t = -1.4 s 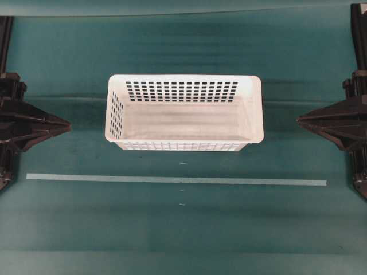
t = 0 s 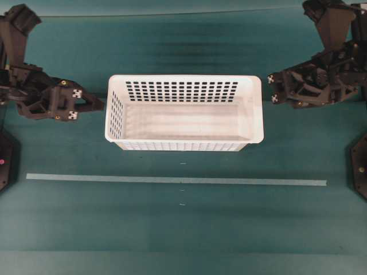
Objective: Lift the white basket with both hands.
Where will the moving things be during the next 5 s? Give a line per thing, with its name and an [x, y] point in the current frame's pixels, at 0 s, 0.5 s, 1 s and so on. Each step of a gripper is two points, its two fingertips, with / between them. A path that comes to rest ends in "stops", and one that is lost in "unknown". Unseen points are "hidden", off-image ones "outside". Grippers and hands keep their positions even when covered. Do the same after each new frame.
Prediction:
robot's left gripper: [107, 103]/[107, 103] [102, 108]/[102, 108] [103, 105]/[106, 105] [92, 103]/[126, 105] [101, 105]/[134, 105] [108, 113]/[142, 114] [112, 117]/[145, 117] [124, 118]/[136, 118] [129, 118]/[130, 118] [127, 115]/[128, 115] [126, 115]/[127, 115]
robot's right gripper: [273, 99]/[273, 99] [274, 101]/[274, 101] [270, 99]/[271, 99] [248, 97]/[269, 96] [242, 100]/[281, 101] [231, 111]/[268, 111] [228, 113]/[264, 115] [237, 115]/[254, 116] [242, 115]/[248, 116] stops

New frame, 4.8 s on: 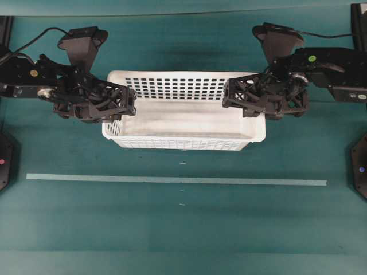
white perforated basket: [184, 110] [183, 121] [182, 141] [182, 159] [182, 167] [182, 168] stops
robot's left gripper: [127, 115]/[128, 115] [123, 127]/[124, 127] [123, 146]/[124, 146] [123, 167]/[124, 167] [122, 175]/[123, 175] [123, 177]/[124, 177] [123, 178]/[124, 178] [106, 175]/[137, 179] [109, 172]/[139, 175] [87, 158]/[112, 160] [60, 121]/[68, 129]
robot's right gripper: [243, 112]/[249, 113] [242, 122]/[248, 123] [242, 144]/[248, 145] [241, 163]/[248, 163] [240, 173]/[246, 173] [242, 173]/[248, 172] [240, 173]/[247, 173] [226, 175]/[262, 174] [228, 167]/[264, 166] [242, 151]/[278, 151] [271, 133]/[283, 119]

